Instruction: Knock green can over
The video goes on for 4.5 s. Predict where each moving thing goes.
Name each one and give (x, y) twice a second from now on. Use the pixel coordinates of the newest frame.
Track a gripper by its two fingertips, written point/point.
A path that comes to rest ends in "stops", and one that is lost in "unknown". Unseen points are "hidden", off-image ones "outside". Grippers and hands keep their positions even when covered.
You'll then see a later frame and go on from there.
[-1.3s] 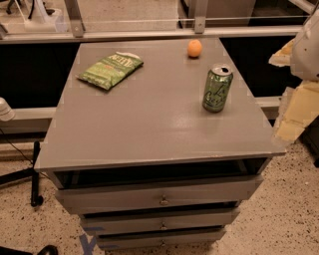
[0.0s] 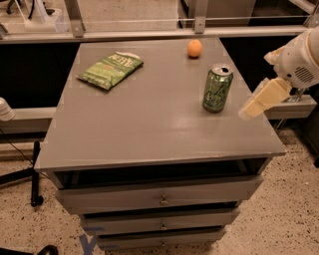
green soda can: (217, 88) (217, 88) (217, 88) (217, 88) (210, 90) (194, 94) (170, 114) (159, 119) (155, 121) (155, 121)
robot gripper: (241, 116)/(265, 58) (227, 111)/(255, 66) (215, 109)/(242, 73) (204, 107)/(226, 78) (193, 107)/(211, 80) (183, 106)/(201, 82) (176, 102)/(196, 78) (171, 103)/(190, 75) (164, 110)/(181, 74) (164, 114)/(174, 66)

